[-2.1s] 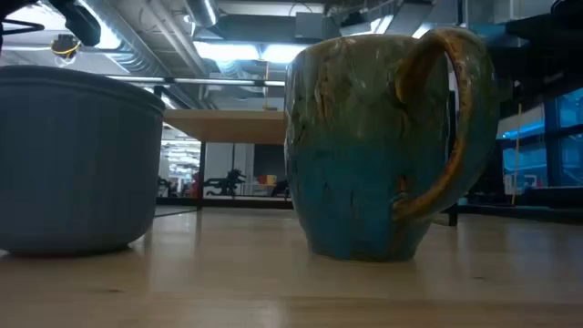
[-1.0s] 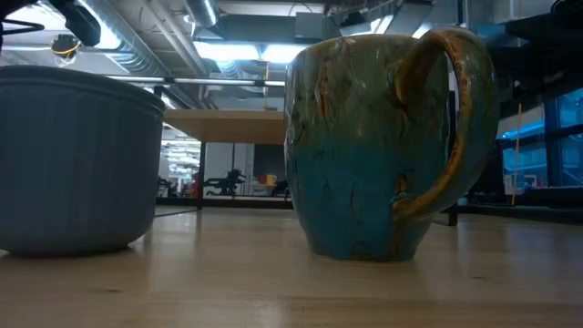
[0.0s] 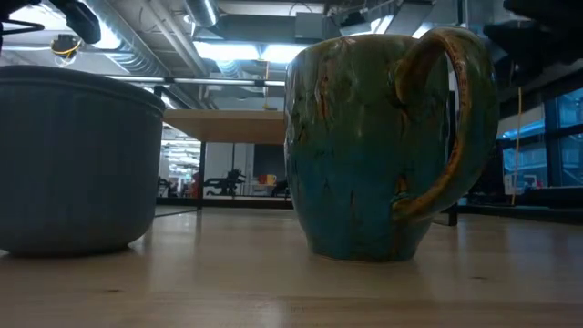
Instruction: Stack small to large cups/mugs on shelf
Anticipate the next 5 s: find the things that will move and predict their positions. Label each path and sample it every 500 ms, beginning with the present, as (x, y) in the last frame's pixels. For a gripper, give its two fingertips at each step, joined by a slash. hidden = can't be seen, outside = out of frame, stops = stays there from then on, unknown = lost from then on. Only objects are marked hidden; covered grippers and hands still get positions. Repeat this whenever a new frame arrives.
robot's left gripper: outside outside outside outside outside outside outside outside outside (76, 13)/(70, 3) outside
robot's right gripper: (504, 3)/(482, 28) outside/(482, 23) outside/(482, 23) outside outside outside outside outside outside/(228, 6) outside/(222, 2) outside

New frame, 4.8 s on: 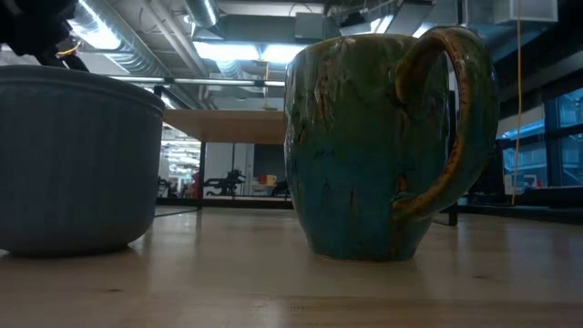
green and teal glazed mug: (384, 144) (384, 144) (384, 144) (384, 144) (376, 144) (366, 145) (355, 146) (359, 130) (367, 111) (375, 91) (364, 70)
robot's right gripper: outside (425, 20)/(444, 38) (409, 69)/(439, 88) (383, 87)/(417, 106) (388, 111)/(422, 125) (392, 117)/(411, 124) (395, 116)/(410, 121) (393, 117)/(404, 120) (394, 117)/(405, 121) (411, 82)/(420, 84) (414, 7)/(421, 10)

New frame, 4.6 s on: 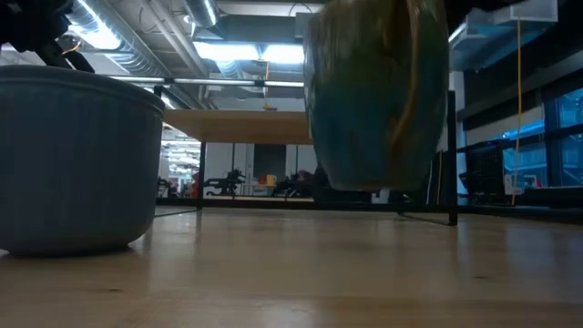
green and teal glazed mug: (376, 87) (361, 65) (345, 43) (330, 21) (353, 38) (375, 54) (387, 69) (374, 74) stops
robot's right gripper: (410, 67)/(419, 69) outside/(409, 1) (381, 2)/(386, 4) (359, 10)/(364, 12) (361, 26)/(365, 27) (402, 42)/(406, 43) (403, 53)/(407, 54) (385, 61)/(389, 62) (390, 64)/(394, 65) (389, 64)/(392, 66) (380, 67)/(383, 69)

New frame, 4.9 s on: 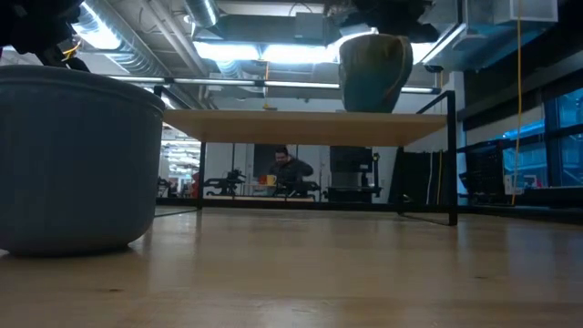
robot's left gripper: outside outside outside (92, 2)/(92, 1) (92, 2)/(92, 1) (91, 1)/outside (91, 0)/(90, 0) (90, 0)/outside (90, 1)/outside outside outside
robot's right gripper: (381, 66)/(383, 68) (378, 69)/(380, 71) (381, 70)/(383, 72) (381, 73)/(383, 75) (379, 72)/(382, 74) (376, 72)/(379, 74) (377, 72)/(379, 74) (376, 71)/(381, 76) (378, 62)/(384, 66) outside/(394, 8) outside

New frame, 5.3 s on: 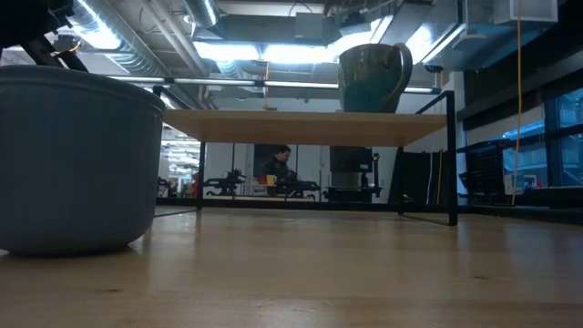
light blue faceted mug: hidden hidden hidden hidden hidden hidden hidden hidden (382, 15) (370, 29) (344, 28)
robot's left gripper: outside outside outside outside outside (50, 2)/outside (57, 5)/(55, 2) (67, 11)/(65, 8) (71, 13)/(69, 10) stops
robot's right gripper: outside outside outside outside outside outside outside outside (416, 10)/(417, 16) (385, 26)/(386, 33) (371, 40)/(371, 46)

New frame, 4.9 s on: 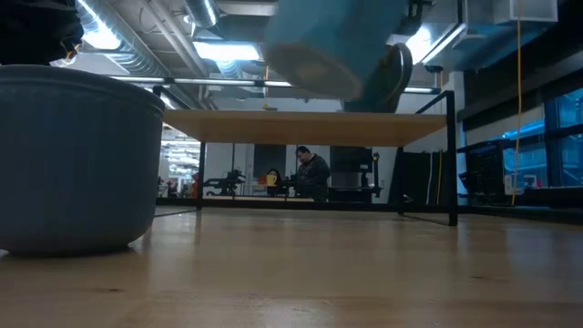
light blue faceted mug: (338, 25) (366, 42) (394, 60) (390, 73) (355, 84) (391, 95) (415, 143) (422, 158) (416, 162) (411, 165) (408, 164)
robot's left gripper: (72, 16)/(71, 12) (72, 16)/(70, 13) (71, 17)/(69, 13) (70, 16)/(68, 13) (66, 13)/(64, 9) (60, 10)/(58, 6) (60, 12)/(58, 8) (60, 12)/(58, 9) (60, 12)/(58, 9) (61, 1)/outside outside
robot's right gripper: (360, 20)/(360, 26) (378, 68)/(378, 74) (381, 75)/(380, 81) (380, 84)/(381, 90) (361, 90)/(363, 95) (386, 99)/(386, 105) (391, 133)/(392, 136) (403, 139)/(403, 142) (403, 139)/(404, 142) (407, 131)/(409, 141) (350, 34)/(355, 47)

